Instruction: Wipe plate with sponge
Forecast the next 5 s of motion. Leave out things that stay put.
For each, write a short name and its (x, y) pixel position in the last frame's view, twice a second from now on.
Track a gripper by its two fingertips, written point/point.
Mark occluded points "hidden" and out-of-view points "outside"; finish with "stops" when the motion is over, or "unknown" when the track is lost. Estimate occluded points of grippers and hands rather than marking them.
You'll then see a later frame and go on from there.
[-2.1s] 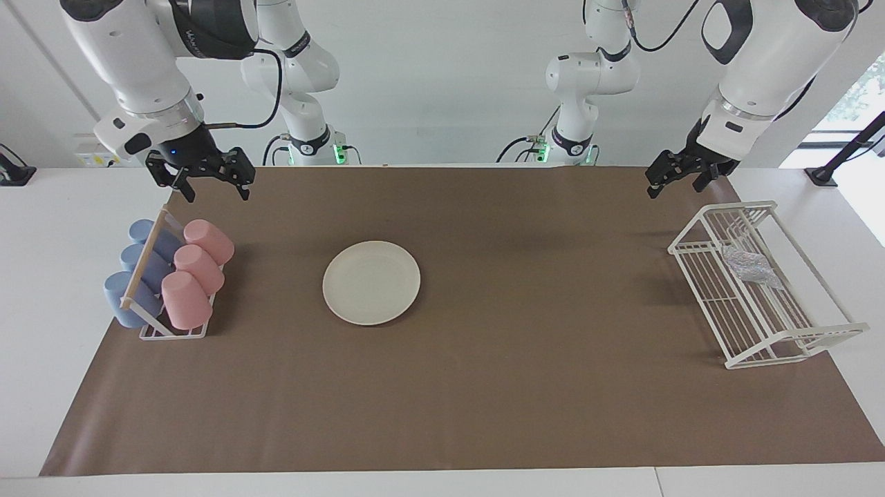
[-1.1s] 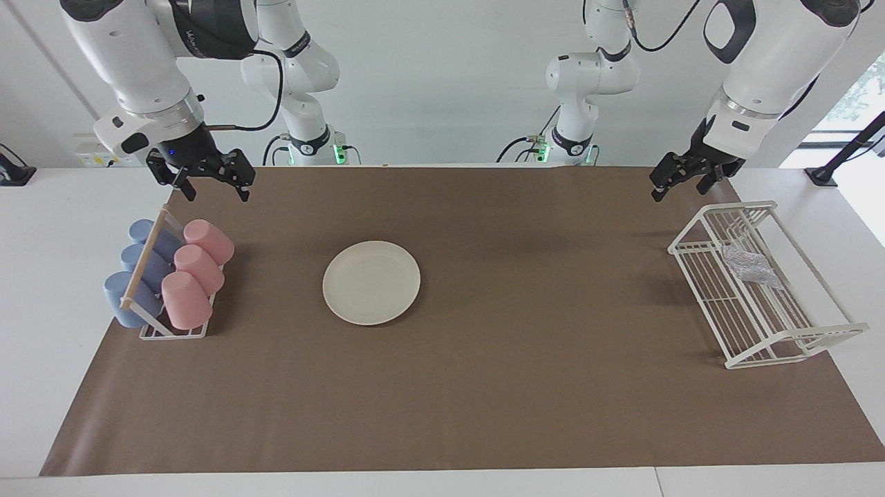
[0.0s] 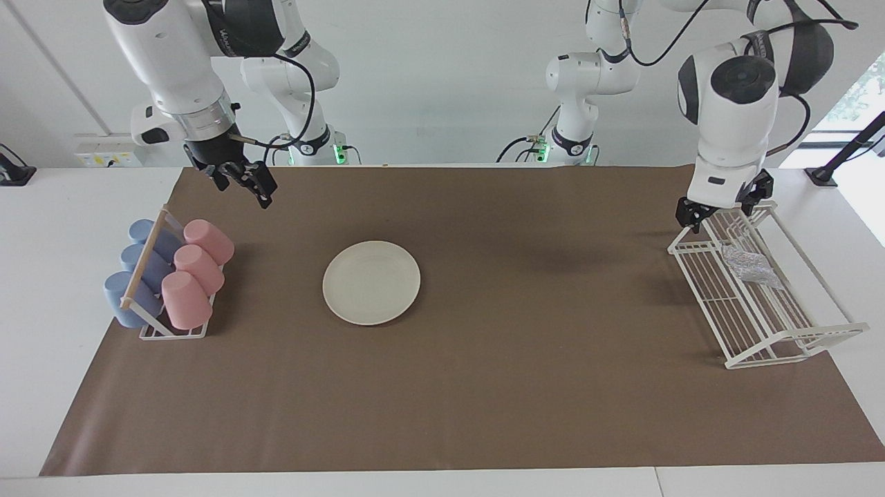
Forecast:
silver mesh sponge: (751, 266) (751, 266) (751, 266) (755, 269) (768, 269) (720, 257) (640, 238) (577, 221) (531, 208) (507, 199) (497, 194)
robot's left gripper: (698, 228)/(745, 211) (710, 268)/(758, 250) (718, 278)/(762, 259) (738, 273)/(746, 269) (752, 269)/(755, 267) (721, 249)/(724, 248) (644, 238)/(646, 237) (578, 218)/(579, 218) (534, 196)/(534, 197) (521, 190)/(521, 191) (513, 186)/(513, 187)
robot's right gripper: (226, 189)/(266, 205) (273, 180)/(305, 203) (337, 171)/(358, 198) (394, 173)/(412, 200) (425, 181)/(445, 208) (418, 179)/(438, 207) (420, 177)/(440, 206) (425, 163)/(446, 192) (464, 174)/(485, 205) (481, 173)/(503, 204) (487, 181)/(507, 211)

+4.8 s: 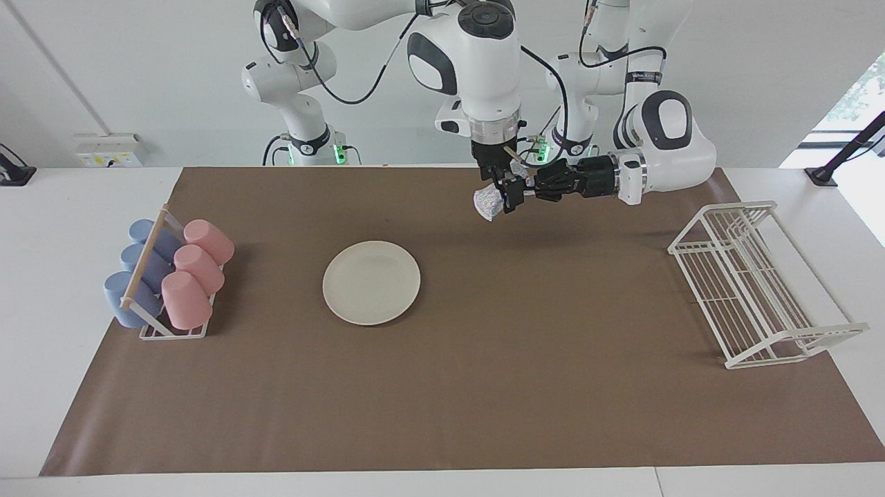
silver mesh sponge: (498, 195) (494, 193) (494, 192) (493, 192) (494, 193) (487, 202) (433, 245) (396, 267) (380, 270) (342, 283) (368, 278)
robot's left gripper: (517, 187)/(517, 188) (511, 185)/(511, 186) (511, 184)/(511, 185) (510, 183)/(510, 185) (510, 182)/(510, 185) (517, 169)/(515, 190) (523, 172)/(525, 193) (537, 188)/(555, 204) (548, 198)/(574, 209) (576, 214)/(609, 221) (578, 216)/(611, 223)
robot's right gripper: (488, 180)/(509, 210) (486, 182)/(502, 206) (485, 182)/(498, 203) (486, 188)/(494, 201) (491, 195)/(494, 199) (482, 202)/(483, 205) (425, 262)/(425, 265) (393, 272)/(394, 275) (376, 275)/(377, 278) (333, 289)/(335, 292) (369, 283)/(371, 286)

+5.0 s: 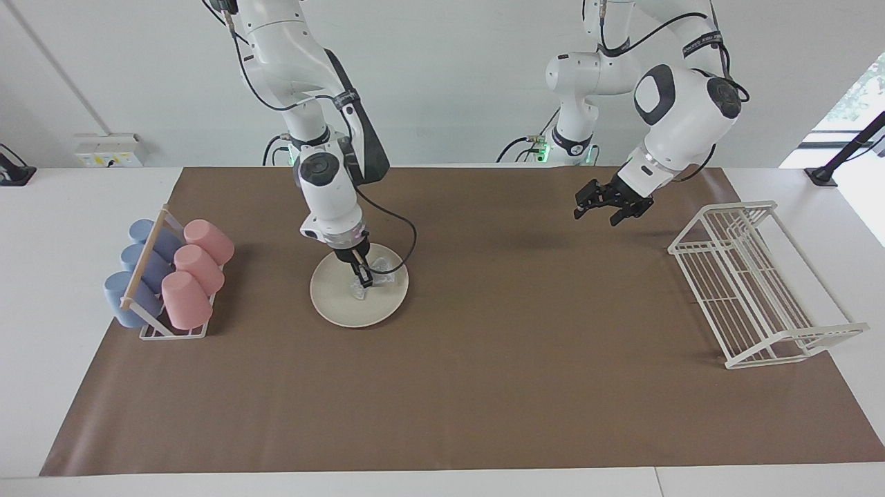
silver mesh sponge: (371, 277) (352, 285) (360, 284) (383, 277) (402, 263) (444, 223) (485, 187) stops
robot's left gripper: (578, 217)/(611, 223) (579, 218)/(612, 224) (579, 219)/(612, 224) (579, 219)/(612, 224) (578, 219)/(611, 224) (553, 210)/(574, 220) (529, 183)/(538, 207) (519, 173)/(527, 200) (506, 178)/(512, 197) (499, 187)/(500, 189) (501, 188)/(501, 190)
robot's right gripper: (374, 282)/(375, 285) (363, 288)/(365, 291) (347, 294)/(348, 296) (389, 279)/(390, 282) (389, 275)/(391, 278) (435, 232)/(437, 235) (482, 192)/(483, 195) (479, 197)/(480, 200) stops

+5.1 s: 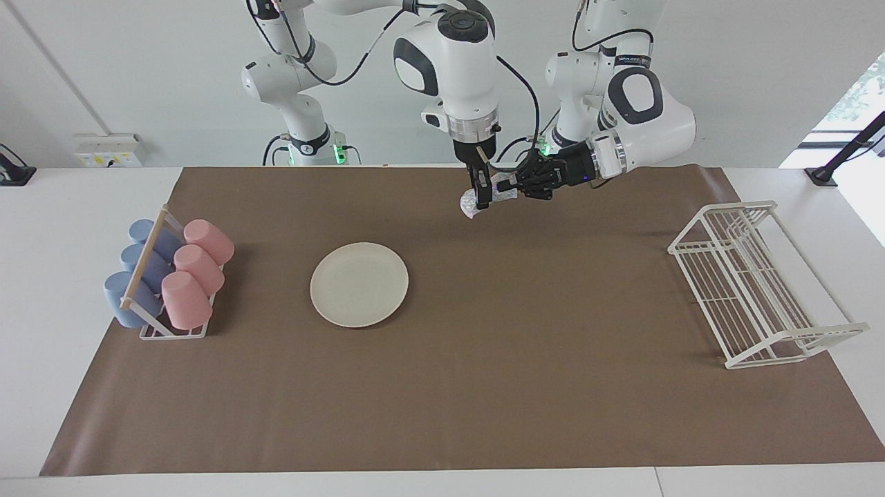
silver mesh sponge: (488, 193) (495, 195) (522, 208) (563, 215) (608, 207) (640, 206) (699, 208) (745, 232) (758, 252) (763, 260) (760, 264)
robot's left gripper: (501, 189)/(502, 190) (505, 191)/(505, 193) (531, 204)/(532, 204) (564, 207)/(566, 207) (606, 197)/(609, 197) (644, 197)/(646, 196) (692, 203)/(694, 202) (741, 236)/(743, 235) (745, 256)/(747, 254) (749, 263)/(751, 261) (743, 269)/(756, 260)
robot's right gripper: (478, 191)/(483, 208) (438, 191)/(460, 218) (330, 187)/(366, 208) (262, 185)/(307, 194) (248, 188)/(295, 193) (208, 200)/(258, 197) (201, 202)/(253, 197) (193, 198)/(246, 194) stops

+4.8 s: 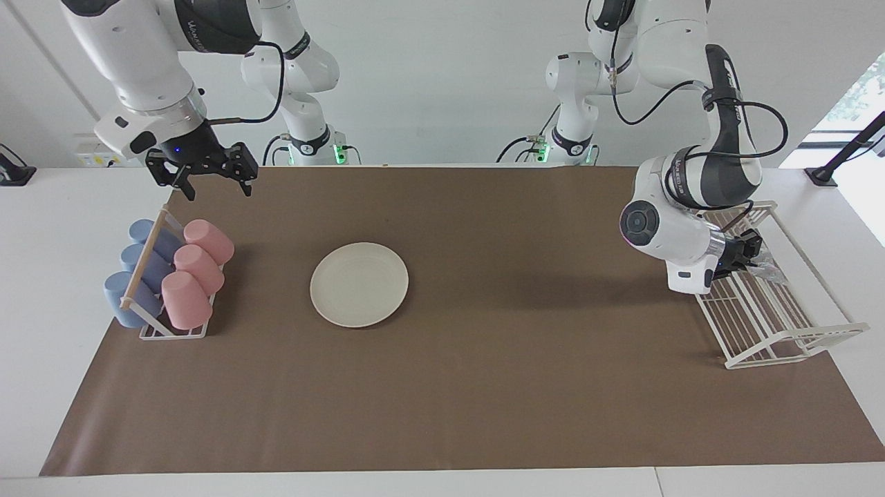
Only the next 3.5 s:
robot's left gripper: (749, 266)/(753, 264) (732, 275)/(757, 257) (718, 279)/(752, 254) (698, 275)/(735, 245) (685, 240)/(723, 217) (671, 181)/(712, 167) (661, 165)/(704, 156) (658, 170)/(700, 162)

